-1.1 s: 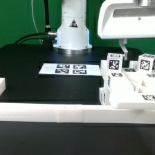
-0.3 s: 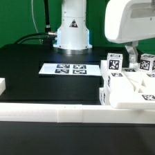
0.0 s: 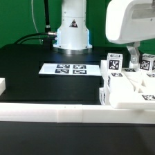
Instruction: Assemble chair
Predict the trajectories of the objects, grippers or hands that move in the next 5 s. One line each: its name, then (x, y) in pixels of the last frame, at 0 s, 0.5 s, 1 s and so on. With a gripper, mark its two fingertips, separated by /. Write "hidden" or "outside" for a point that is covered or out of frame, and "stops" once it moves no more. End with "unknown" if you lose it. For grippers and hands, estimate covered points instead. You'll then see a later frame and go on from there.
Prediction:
white chair assembly: (137, 85) (136, 85) (136, 85) (137, 84) (139, 83) (136, 84) (132, 85) (131, 85) (131, 85) (130, 85) (128, 84)
white tagged cube nut: (147, 63) (147, 63) (148, 63) (149, 63) (150, 63) (148, 63) (144, 63) stops
gripper: (140, 62)/outside (144, 61)/(154, 59) (141, 60)/outside (143, 59)/outside (149, 59)/outside (146, 59)/outside (141, 59)/outside (131, 63)/outside (132, 64)/outside (139, 63)/(152, 61) (139, 62)/(154, 61)

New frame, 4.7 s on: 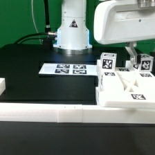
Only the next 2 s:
white chair assembly: (129, 85) (128, 84) (112, 81) (105, 80) (104, 82)
white tagged cube nut: (144, 63) (145, 63) (137, 63) (132, 63) (131, 63)
gripper: (139, 63)/(152, 61) (138, 62)/(153, 62) (132, 61)/(145, 62) (126, 60)/(141, 62) (123, 44)/(153, 44)

